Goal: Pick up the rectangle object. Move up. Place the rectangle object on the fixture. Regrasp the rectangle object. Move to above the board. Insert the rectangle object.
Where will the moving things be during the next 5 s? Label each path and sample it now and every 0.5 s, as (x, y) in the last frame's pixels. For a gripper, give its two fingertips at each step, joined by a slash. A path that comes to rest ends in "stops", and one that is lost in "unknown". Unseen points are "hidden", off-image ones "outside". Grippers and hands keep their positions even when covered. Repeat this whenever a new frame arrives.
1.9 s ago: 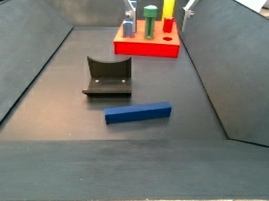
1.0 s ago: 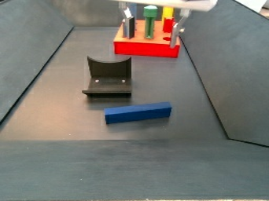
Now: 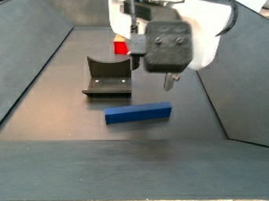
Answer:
dark blue rectangular bar: (138, 112) (138, 112) (138, 112) (138, 112) (138, 112) (138, 113) (138, 113) (137, 109) (137, 103) (136, 87) (136, 70)
gripper: (136, 69)/(166, 86) (134, 74)/(157, 94) (145, 80)/(163, 102) (152, 91)/(170, 113) (154, 97)/(168, 119) (156, 103)/(164, 117) (160, 106)/(167, 116) (159, 104)/(166, 114) (160, 96)/(167, 107) (161, 86)/(169, 97) (163, 69)/(172, 80)

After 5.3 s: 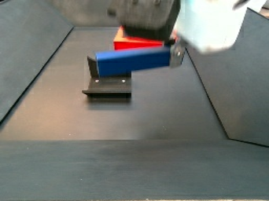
dark blue rectangular bar: (135, 61) (134, 42) (117, 38) (108, 37) (101, 34) (102, 29) (108, 29) (110, 30) (112, 37) (111, 52) (110, 62)
gripper: (166, 57)/(175, 67) (164, 40)/(175, 49) (137, 33)/(149, 39) (119, 31)/(132, 34) (105, 27)/(119, 29) (101, 16)/(116, 17) (102, 13)/(117, 14) (103, 11)/(118, 10) (104, 11)/(118, 10) (105, 35)/(119, 34) (105, 44)/(118, 45)

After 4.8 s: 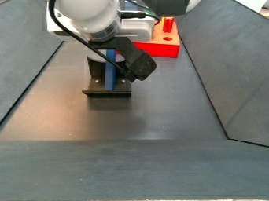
gripper: (105, 44)/(118, 44) (105, 44)/(118, 45) (95, 37)/(125, 38) (91, 12)/(125, 12) outside outside outside outside outside outside (89, 5)/(124, 2)

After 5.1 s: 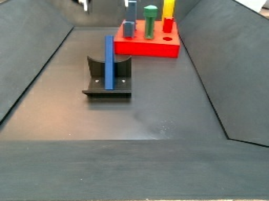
dark blue rectangular bar: (109, 63) (109, 63) (110, 62) (119, 51) (127, 33) (135, 14) (143, 1) (147, 0) hidden hidden hidden
gripper: (91, 12)/(125, 8) (94, 37)/(125, 34) (101, 53)/(119, 51) (111, 42)/(125, 40) (119, 19)/(134, 16) outside outside outside outside outside outside

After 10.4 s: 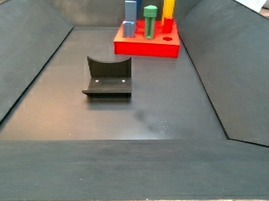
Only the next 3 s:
dark blue rectangular bar: (138, 2) (134, 2) (132, 2) (133, 3) (134, 3) (134, 4) (130, 11)
gripper: outside outside outside outside outside outside (132, 3)/(131, 5)

